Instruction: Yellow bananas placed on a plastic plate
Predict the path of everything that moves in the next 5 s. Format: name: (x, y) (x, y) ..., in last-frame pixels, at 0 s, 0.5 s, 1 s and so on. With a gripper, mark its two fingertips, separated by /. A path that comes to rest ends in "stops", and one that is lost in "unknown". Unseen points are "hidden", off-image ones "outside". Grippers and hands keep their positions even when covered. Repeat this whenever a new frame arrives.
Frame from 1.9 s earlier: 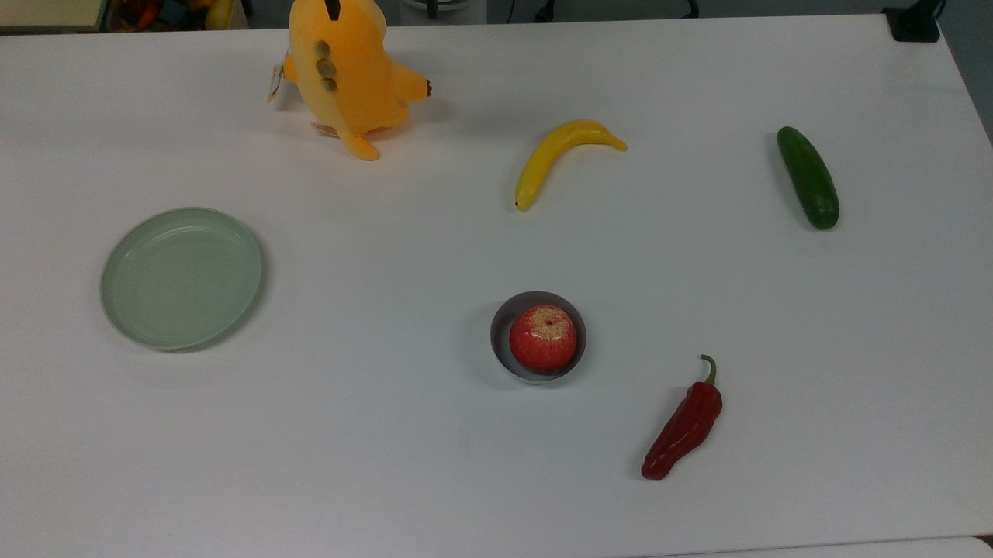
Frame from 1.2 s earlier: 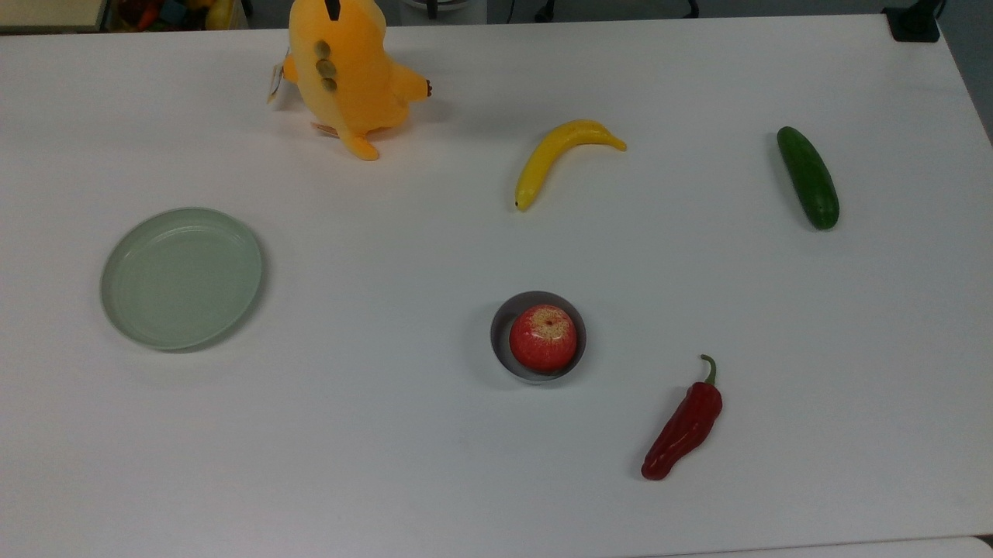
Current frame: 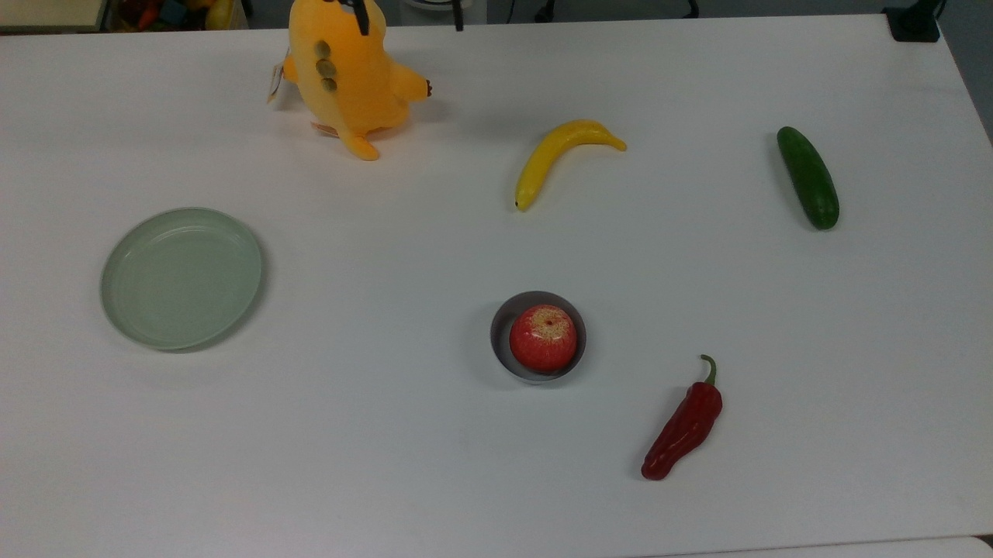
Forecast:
yellow banana: (559, 150) (559, 150) (559, 150) (559, 150) (559, 150) (559, 150) (563, 149) (568, 141) (567, 112) (530, 84) (447, 76)
gripper: (368, 28)/(454, 23) (448, 21)/(525, 14) (500, 49)/(571, 47) (527, 99)/(592, 100) (533, 140)/(595, 147) (531, 151)/(589, 159) (545, 159)/(565, 162) (547, 156)/(568, 159) (545, 127)/(568, 130) (504, 93)/(530, 95) (415, 92)/(442, 93)

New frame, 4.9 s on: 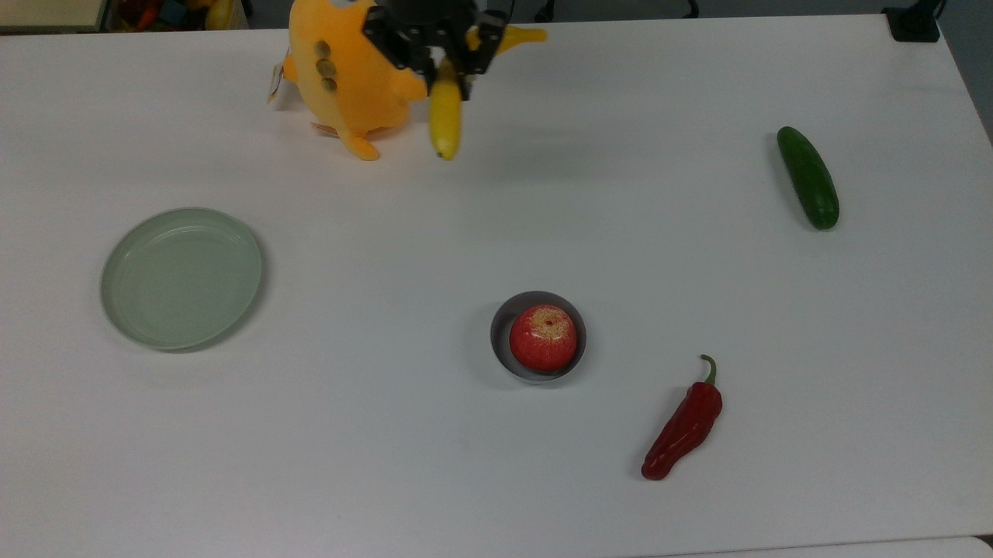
yellow banana: (464, 70) (340, 114) (220, 174) (151, 241) (163, 267) (173, 269) stops
gripper: (435, 89)/(462, 91) (306, 133)/(333, 133) (192, 191)/(218, 192) (123, 253)/(148, 256) (139, 279)/(163, 282) (144, 281)/(175, 285) (121, 276)/(190, 284) (109, 222)/(183, 235) (167, 60)/(235, 82) outside outside

